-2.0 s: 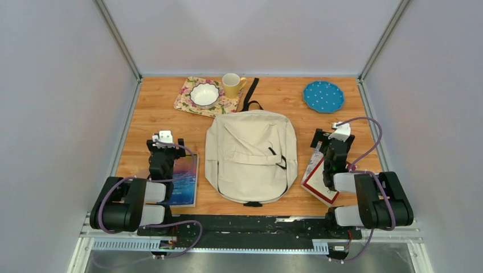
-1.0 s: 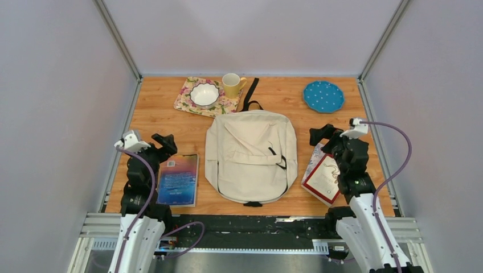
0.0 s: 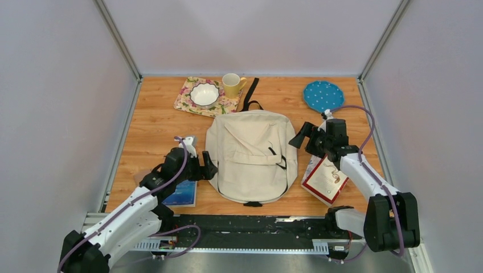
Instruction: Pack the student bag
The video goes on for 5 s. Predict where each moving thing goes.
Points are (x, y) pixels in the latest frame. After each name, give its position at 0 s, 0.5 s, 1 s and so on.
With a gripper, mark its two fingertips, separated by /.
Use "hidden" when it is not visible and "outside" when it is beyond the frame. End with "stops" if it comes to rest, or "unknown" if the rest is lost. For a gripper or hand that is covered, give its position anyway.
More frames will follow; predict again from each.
cream backpack: (251, 157) (254, 156) (255, 155) (255, 155) (256, 155) (258, 158) (257, 154) (259, 155) (260, 155) (260, 156) (265, 153)
robot's left gripper: (200, 169)/(216, 169) (207, 178)/(222, 178) (217, 176)/(217, 176) (208, 171)/(223, 172) (211, 177)/(225, 175) (222, 177)/(222, 177) (217, 154)/(217, 154) (206, 167)/(221, 169) (217, 182)/(231, 182) (223, 191)/(237, 189) (220, 177)/(235, 176)
robot's right gripper: (290, 142)/(305, 148) (287, 146)/(302, 153) (289, 149)/(295, 151) (293, 148)/(293, 148) (297, 152)/(297, 152) (296, 157)/(296, 157) (290, 162)/(303, 171) (288, 161)/(303, 171) (284, 156)/(298, 166) (291, 163)/(291, 163) (294, 162)/(294, 162)

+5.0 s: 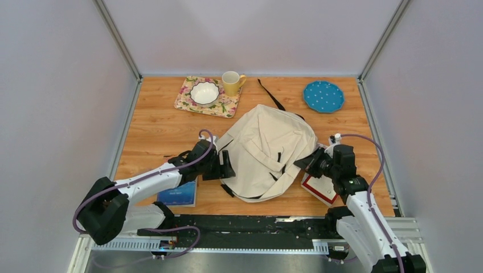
robot's left gripper: (220, 176)/(235, 174) (223, 167)/(238, 167) (259, 178)/(269, 179) (266, 182)/(274, 181) (268, 184)/(275, 183) (273, 185)/(276, 184) (274, 186)/(274, 186) (259, 188)/(259, 188) (254, 188)/(254, 188) (265, 185)/(265, 185) (264, 188)/(264, 188)
robot's right gripper: (294, 162)/(294, 163) (295, 170)/(295, 170) (293, 170)/(293, 170) (293, 172)/(293, 172) (293, 173)/(293, 173) (292, 175)/(292, 175) (293, 173)/(293, 174) (294, 162)/(294, 162) (287, 156)/(300, 162) (283, 175)/(295, 184) (275, 178)/(287, 190)

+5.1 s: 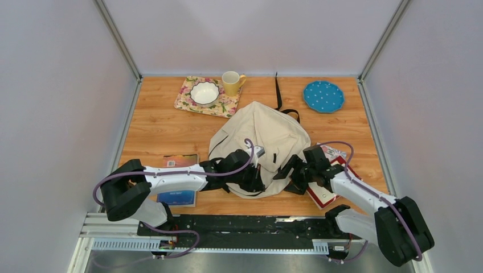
robot's left gripper: (265, 189)/(265, 189) (262, 189)/(262, 189) (237, 189)/(237, 189) (245, 183)/(245, 183) (252, 182)/(252, 182) (261, 179)/(261, 179) (262, 181)/(262, 181) (228, 183)/(228, 183) (219, 180)/(224, 183) (234, 185)/(245, 195) (240, 185)/(240, 185)
robot's right gripper: (274, 177)/(285, 188) (283, 176)/(283, 176) (290, 166)/(290, 166) (281, 158)/(293, 163) (277, 173)/(287, 182) (269, 176)/(279, 192) (275, 180)/(276, 180) (281, 173)/(281, 174) stops

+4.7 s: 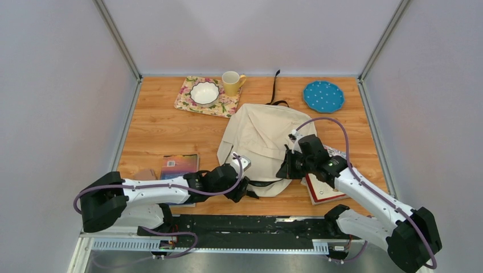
cream backpack: (267, 149) (266, 149) (261, 151) (253, 150) stops
robot's left gripper: (237, 185)/(246, 192) (237, 183)/(237, 183) (227, 190)/(227, 190) (247, 203)/(247, 203) (259, 197)/(259, 197) (263, 193)/(263, 193) (265, 193)/(265, 193) (266, 192)/(266, 192) (254, 188)/(254, 188) (239, 179)/(239, 179) (244, 198)/(244, 198)
robot's right gripper: (277, 175)/(277, 175) (281, 175)/(281, 175) (282, 168)/(283, 168) (288, 159)/(288, 159) (281, 149)/(298, 150) (286, 164)/(302, 173) (280, 160)/(293, 174) (276, 163)/(286, 176) (284, 165)/(284, 166) (279, 167)/(280, 167) (282, 171)/(283, 171)

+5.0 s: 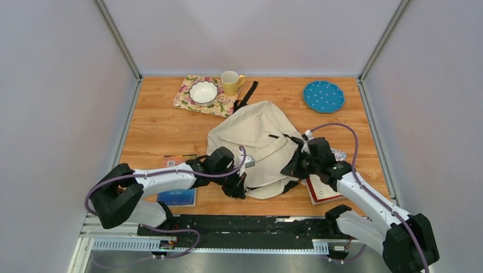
blue and orange book: (178, 180) (178, 180) (178, 180) (178, 180) (178, 180) (178, 180) (178, 180) (178, 180) (178, 180) (187, 180) (194, 179)
robot's left gripper: (243, 197)/(243, 197) (239, 190)/(239, 190) (216, 171)/(227, 176) (213, 162)/(227, 168) (192, 151)/(210, 155) (156, 169)/(175, 162) (162, 178)/(179, 169) (171, 174)/(187, 165) (152, 175)/(171, 166) (168, 177)/(185, 169) (179, 178)/(191, 172)
robot's right gripper: (283, 171)/(283, 171) (281, 168)/(281, 168) (277, 164)/(292, 165) (300, 150)/(319, 156) (273, 164)/(288, 166) (249, 176)/(264, 175) (221, 183)/(236, 181) (208, 185)/(223, 185) (205, 185)/(220, 185) (201, 186)/(216, 186) (204, 182)/(212, 183)

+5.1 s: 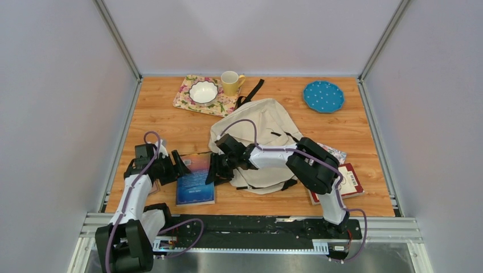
blue and orange book: (195, 179) (195, 178) (195, 178) (195, 178) (195, 176) (195, 174) (202, 166) (210, 163) (212, 165) (210, 167) (208, 162)
robot's left gripper: (179, 178)/(191, 172) (179, 178)/(187, 175) (179, 176)/(184, 174) (179, 175)/(184, 173) (172, 174)/(186, 167) (166, 164)/(181, 157) (181, 146)/(192, 140) (193, 153)/(200, 147) (193, 153)/(200, 148) (202, 155)/(205, 152) (201, 146)/(202, 146)
robot's right gripper: (206, 182)/(212, 183) (205, 182)/(211, 182) (205, 183)/(209, 183) (205, 183)/(208, 183) (202, 182)/(204, 182) (205, 179)/(207, 179) (212, 165)/(214, 166) (221, 168)/(223, 168) (224, 168)/(225, 167) (221, 171)/(222, 171) (225, 169)/(226, 169)

